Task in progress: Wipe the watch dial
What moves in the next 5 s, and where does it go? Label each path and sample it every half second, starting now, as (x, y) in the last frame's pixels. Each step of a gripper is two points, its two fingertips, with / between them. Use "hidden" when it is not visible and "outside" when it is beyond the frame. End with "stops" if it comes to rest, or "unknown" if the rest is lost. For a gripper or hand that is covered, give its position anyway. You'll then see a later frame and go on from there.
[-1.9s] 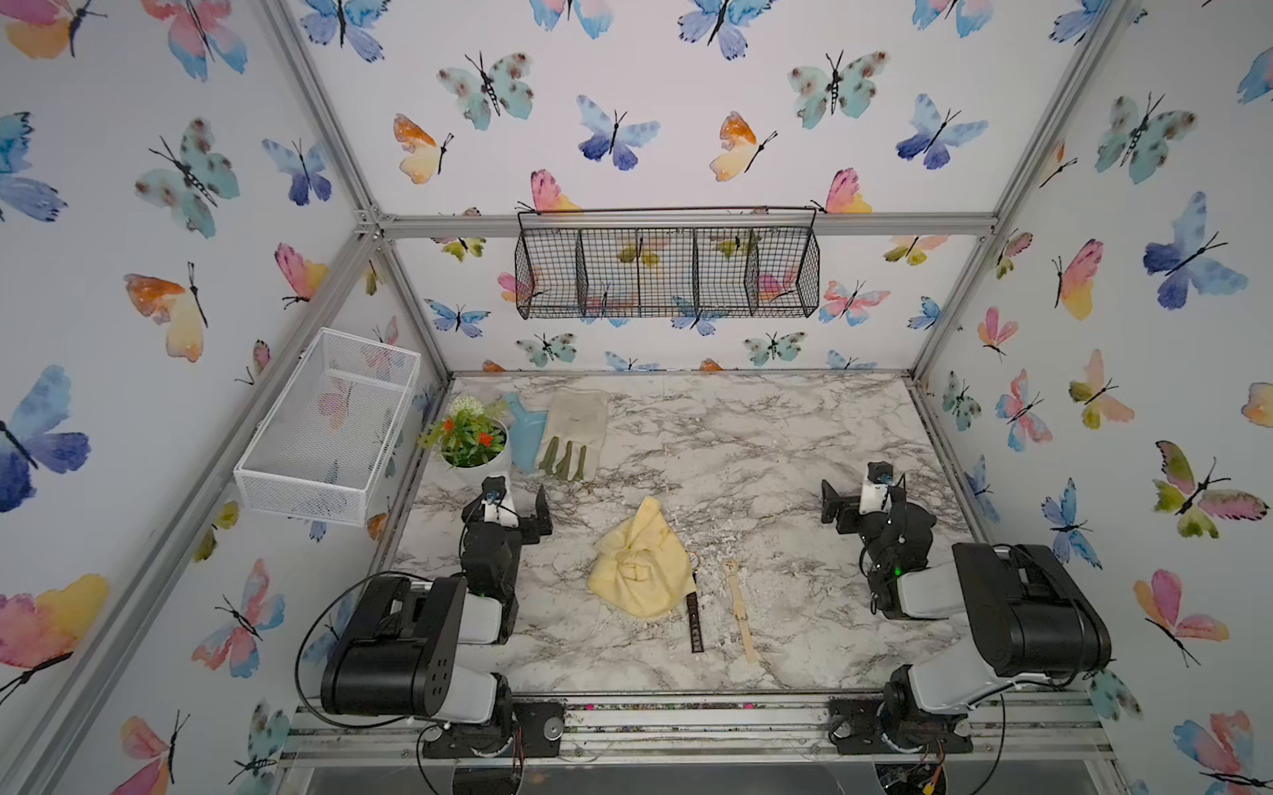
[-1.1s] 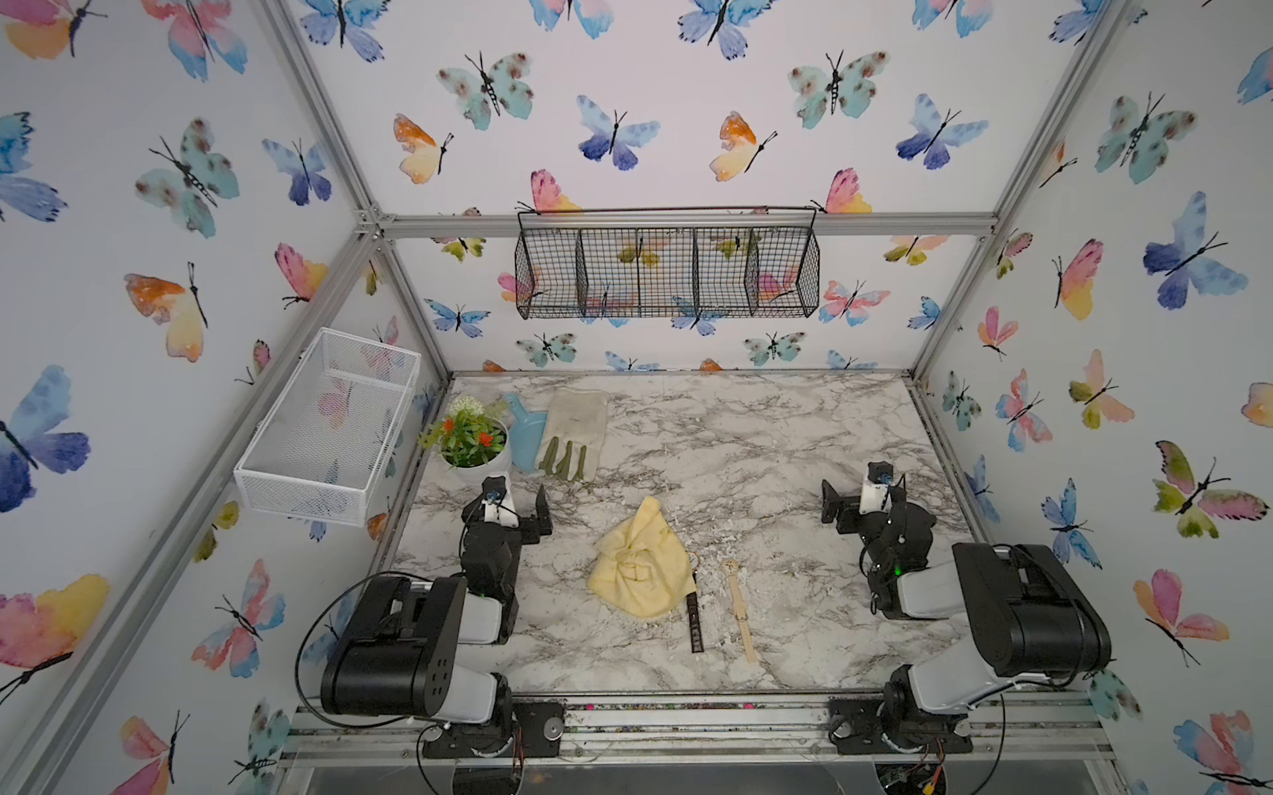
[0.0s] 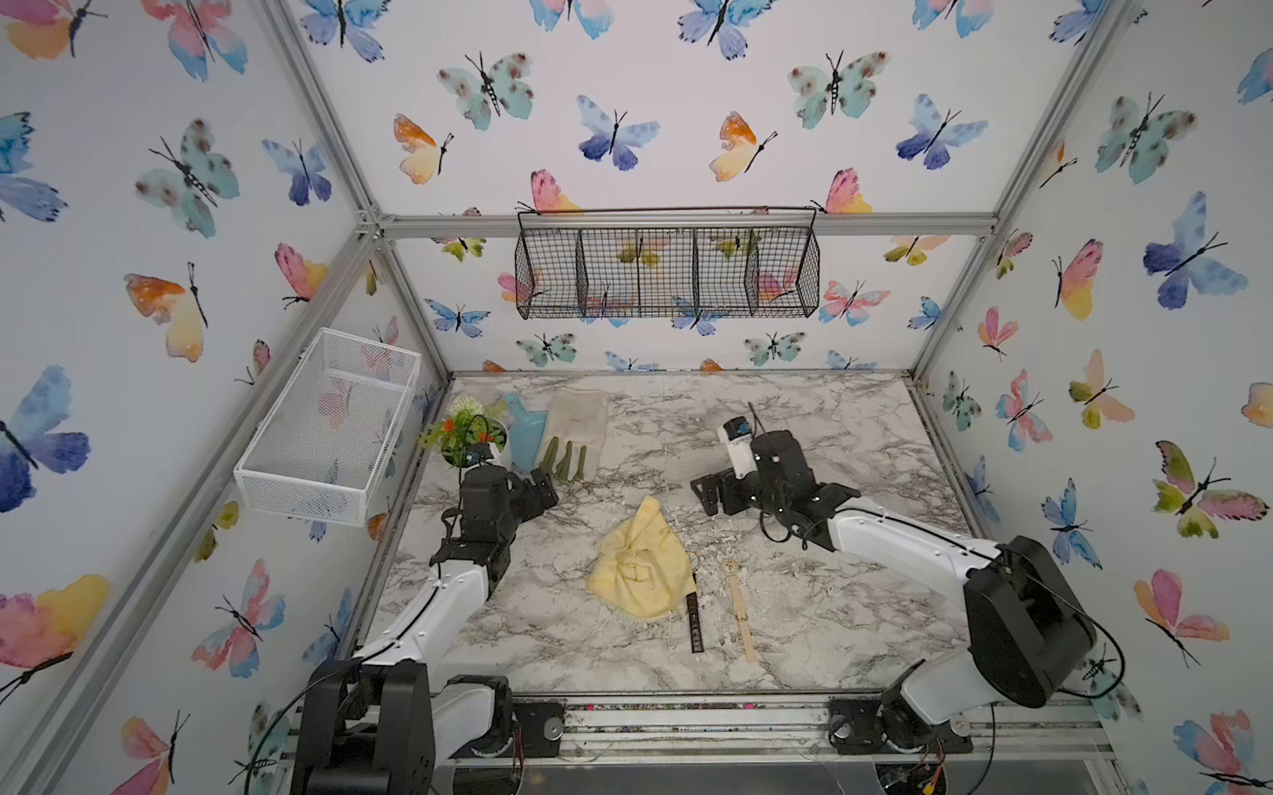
yellow cloth: (640, 564) (640, 564) (643, 569) (669, 551) (709, 542) (755, 565) (772, 577) (776, 581) (771, 577) (736, 571) (707, 571)
robot's left gripper: (501, 491)/(547, 472) (502, 520)/(546, 496) (503, 524)/(546, 499) (540, 523)/(585, 506) (632, 543)/(677, 541) (662, 587)/(699, 591) (668, 592)/(705, 597) (659, 587)/(696, 592) (656, 586)/(691, 592) (631, 579)/(667, 584) (601, 576)/(637, 579)
robot's right gripper: (690, 486)/(729, 471) (587, 560)/(624, 534) (606, 547)/(618, 539) (627, 508)/(635, 502) (737, 472)/(747, 468) (766, 511)/(782, 505) (745, 536)/(780, 524) (746, 546)/(768, 539) (746, 538)/(754, 535) (724, 528)/(727, 527) (664, 540)/(667, 538)

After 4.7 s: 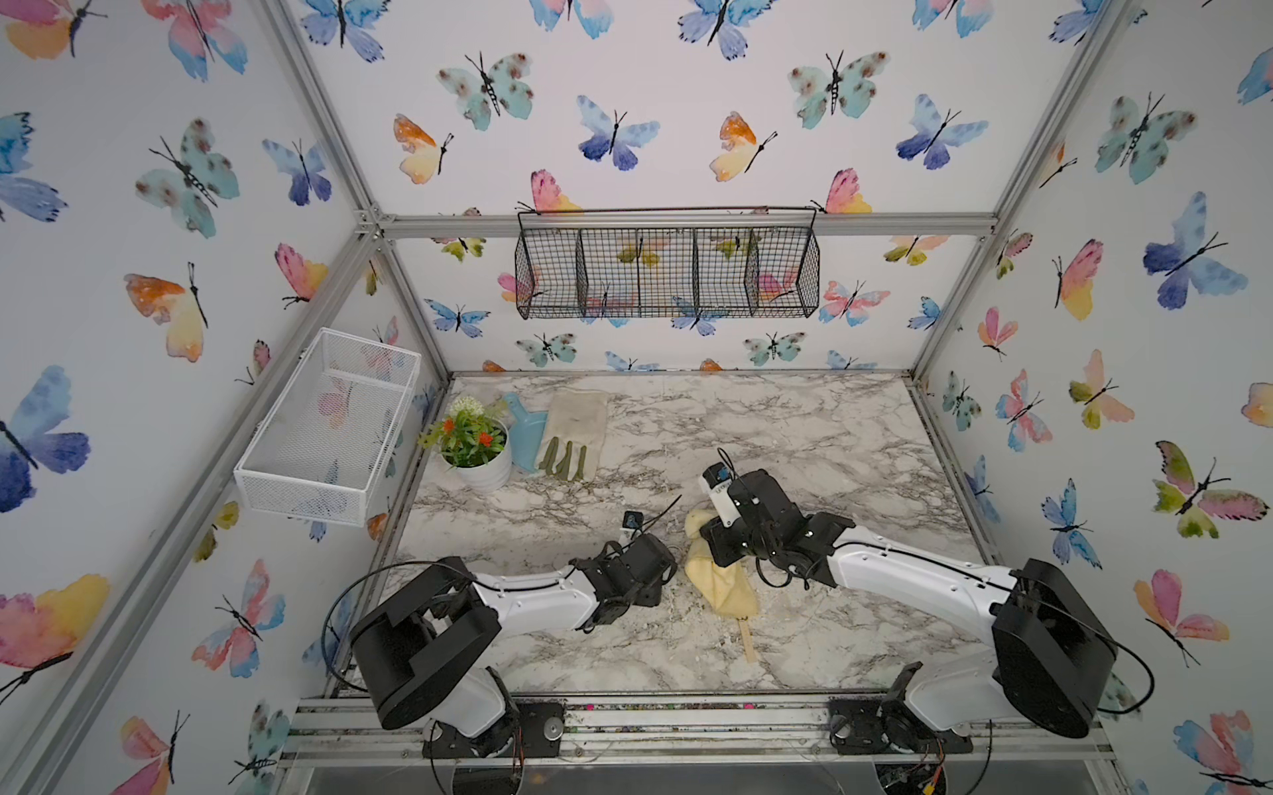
yellow cloth: (720, 568) (698, 573) (684, 574) (685, 570) (687, 571) (691, 580) (695, 598) (700, 610) (702, 613) (704, 625) (693, 625)
robot's left gripper: (618, 575)/(653, 580) (592, 580)/(629, 583) (603, 581)/(634, 575) (611, 579)/(642, 567) (618, 602)/(648, 589) (614, 586)/(643, 575) (619, 558)/(645, 550) (622, 538)/(647, 531) (633, 528)/(643, 526) stops
robot's right gripper: (701, 531)/(704, 530) (656, 543)/(659, 541) (652, 545)/(655, 543) (652, 545)/(655, 543) (652, 545)/(655, 544) (660, 551)/(662, 550) (662, 571)/(665, 570) (667, 580)/(670, 579) (670, 579)/(672, 578) (676, 581)/(678, 580) (649, 591)/(652, 589)

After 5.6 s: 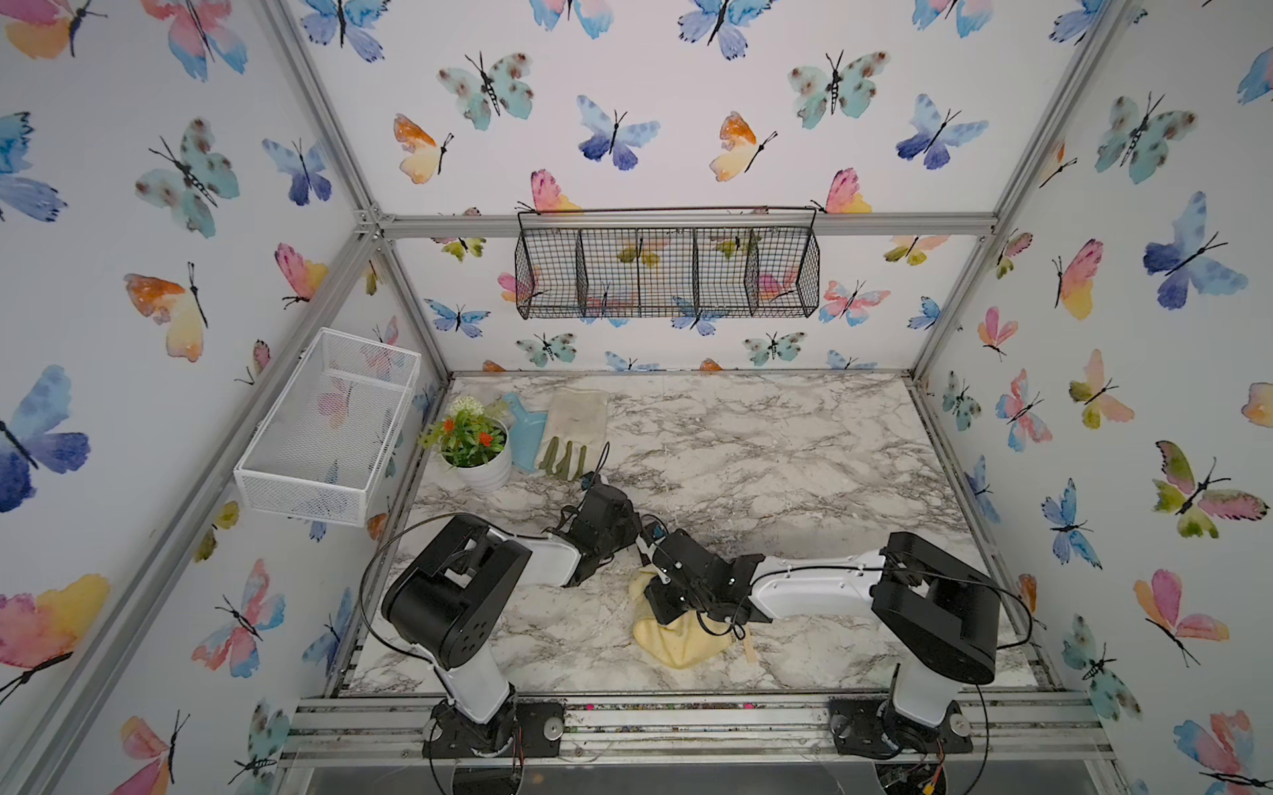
yellow cloth: (680, 622) (693, 628) (675, 614) (690, 627) (687, 622) (691, 625) (731, 601) (770, 597) (768, 624) (731, 625) (740, 633)
beige-strap watch: (740, 610) (740, 610) (740, 610) (740, 610) (740, 610) (740, 610) (740, 610) (742, 610) (722, 610) (679, 609) (663, 609)
robot's left gripper: (629, 525)/(631, 524) (625, 526)/(626, 525) (624, 527)/(625, 526) (622, 528)/(623, 527) (620, 528)/(622, 527) (620, 528)/(621, 527) (617, 528)/(623, 525) (606, 531)/(635, 517) (584, 553)/(624, 537) (578, 561)/(618, 547) (629, 551)/(668, 543)
robot's right gripper: (646, 595)/(649, 594) (682, 605)/(684, 603) (636, 584)/(639, 582) (666, 598)/(668, 597) (647, 575)/(650, 573) (656, 592)/(659, 590) (699, 560)/(702, 558) (782, 547)/(785, 546) (769, 597)/(772, 596) (678, 586)/(681, 585) (727, 586)/(729, 585)

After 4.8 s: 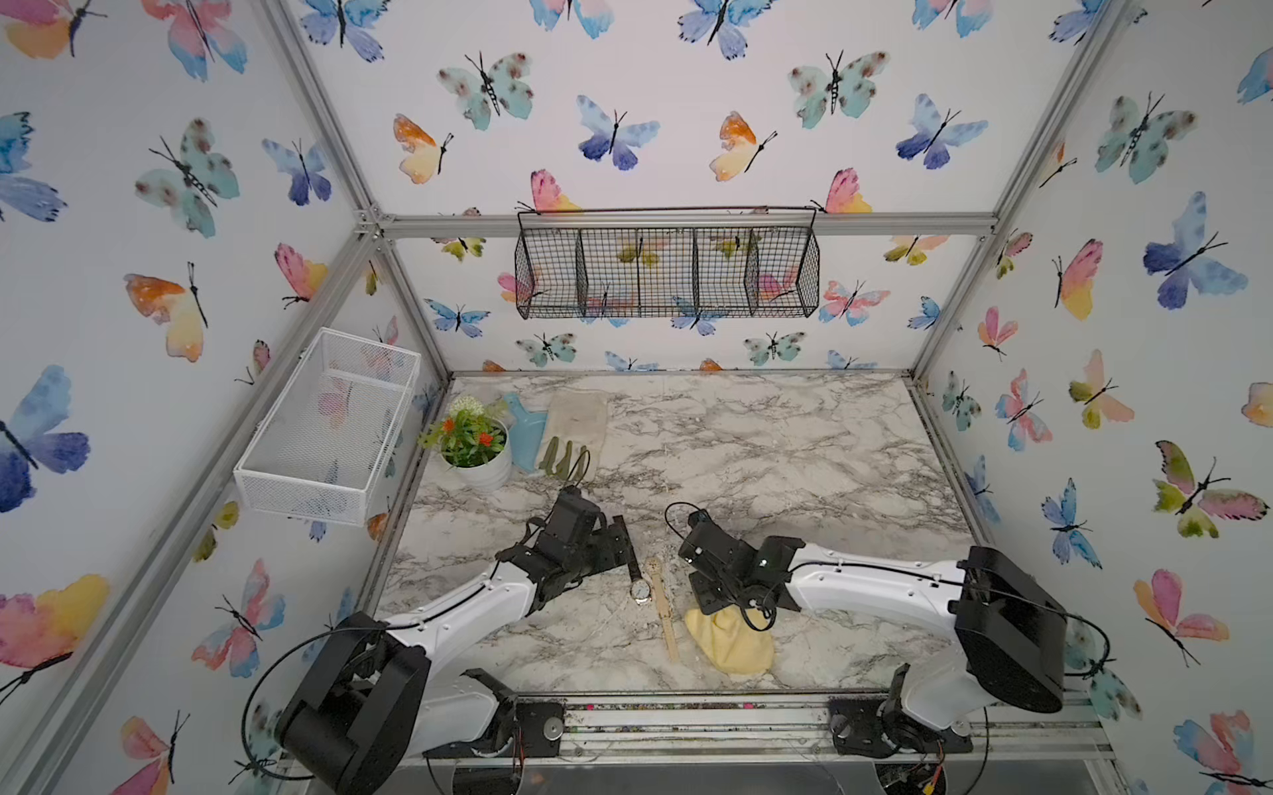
yellow cloth: (730, 630) (756, 638) (756, 638) (753, 637) (756, 634) (768, 628) (768, 632) (768, 634) (768, 632) (763, 629) (758, 626)
dark-strap watch: (631, 560) (627, 564) (615, 568) (595, 571) (591, 574) (585, 576) (583, 576) (583, 576) (583, 576) hidden hidden
robot's left gripper: (592, 554)/(631, 542) (648, 573)/(687, 566) (633, 577)/(672, 571) (624, 569)/(661, 561) (698, 563)/(730, 558) (674, 575)/(717, 574) (677, 612)/(722, 612) (684, 623)/(732, 628) (690, 633)/(736, 635) (668, 596)/(713, 595) (662, 570)/(706, 570)
robot's right gripper: (705, 584)/(708, 583) (735, 589)/(738, 588) (733, 588)/(735, 587) (729, 591)/(732, 590) (738, 583)/(741, 582) stops

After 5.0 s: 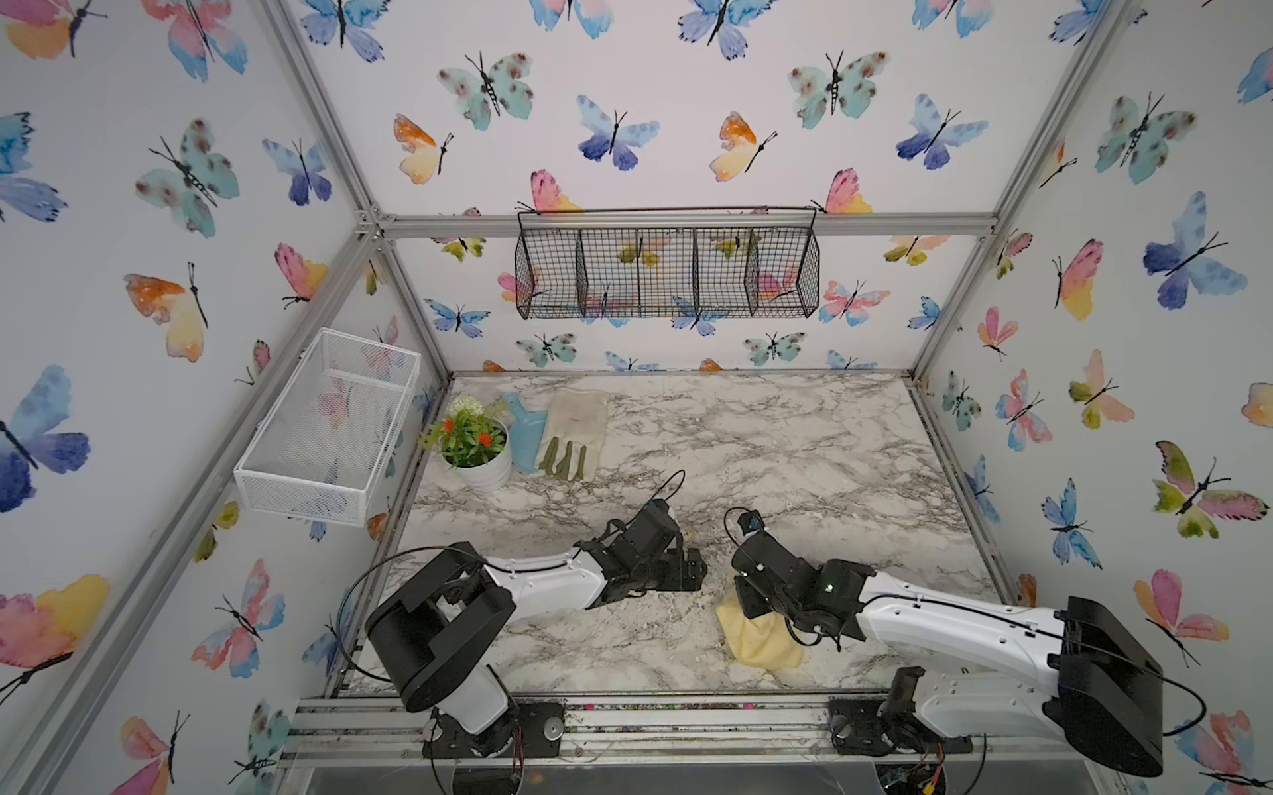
yellow cloth: (758, 626) (708, 535) (705, 537) (732, 569) (741, 584) (736, 592) (751, 604) (757, 605) (740, 598) stops
robot's left gripper: (662, 570)/(706, 570) (646, 580)/(688, 575) (642, 592)/(682, 582) (653, 586)/(692, 576) (664, 569)/(700, 563) (668, 561)/(691, 558) (670, 549)/(679, 549) (670, 548)/(678, 548) (649, 543)/(677, 542) (662, 537)/(684, 537) (664, 537)/(677, 539)
robot's right gripper: (746, 577)/(748, 576) (702, 488)/(705, 487) (681, 509)/(683, 507) (712, 539)/(715, 538) (733, 554)/(735, 553) (720, 559)/(723, 559) (739, 575)/(741, 574) (757, 569)/(759, 568) (725, 558)/(728, 557) stops

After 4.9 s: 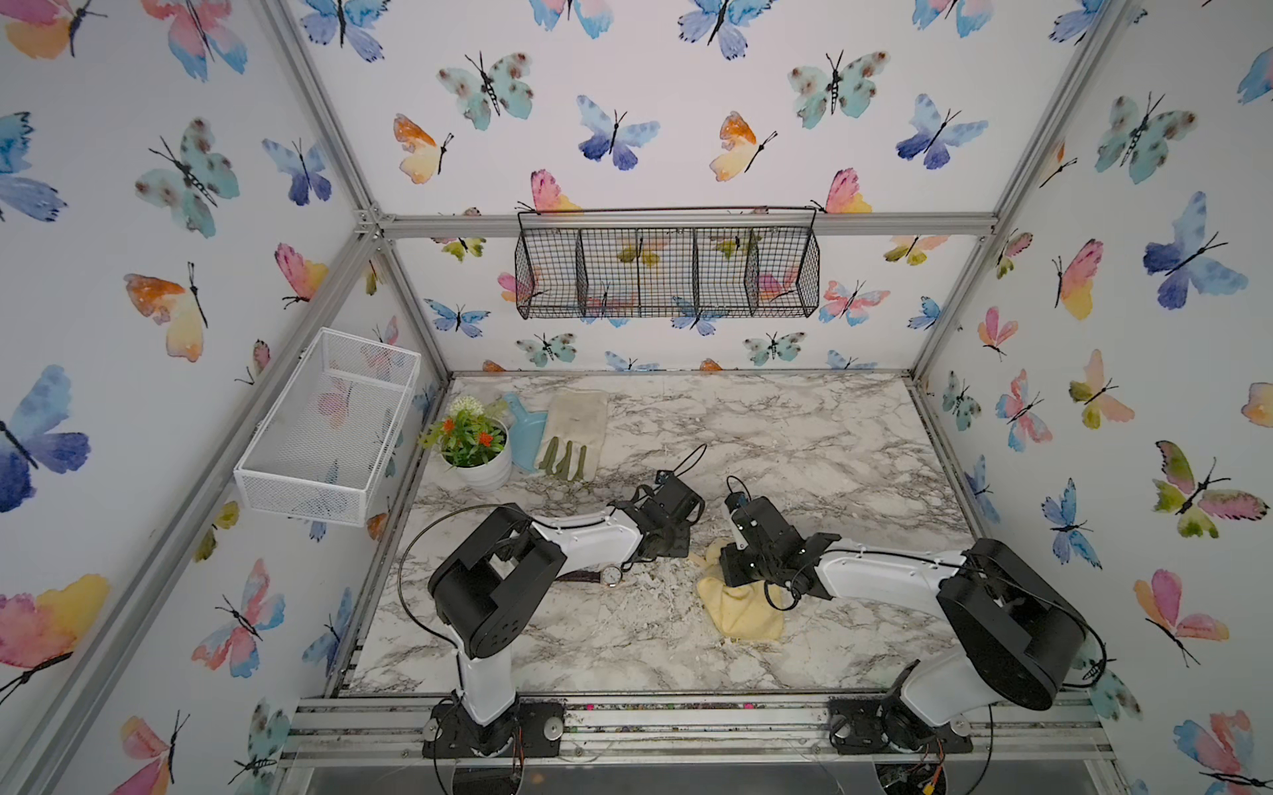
yellow cloth: (738, 598) (755, 608) (750, 604) (731, 599) (761, 619) (737, 602) (738, 606) (756, 616) (727, 597) (750, 615) (758, 618)
robot's left gripper: (664, 538)/(677, 539) (661, 537)/(672, 538) (662, 537)/(672, 538) (661, 537)/(670, 538) (660, 538)/(665, 539) (660, 538)/(666, 539) (658, 540)/(664, 540) (659, 540)/(664, 540) (658, 540)/(663, 540) (654, 524)/(658, 524) (633, 538)/(652, 537)
robot's right gripper: (722, 561)/(725, 560) (739, 567)/(741, 566) (740, 560)/(743, 559) (715, 563)/(717, 562) (749, 579)/(752, 578) (716, 557)/(719, 556) (724, 571)/(726, 571) (747, 573)/(750, 573) (711, 564)/(714, 563) (743, 580)/(746, 580) (733, 578)/(735, 578)

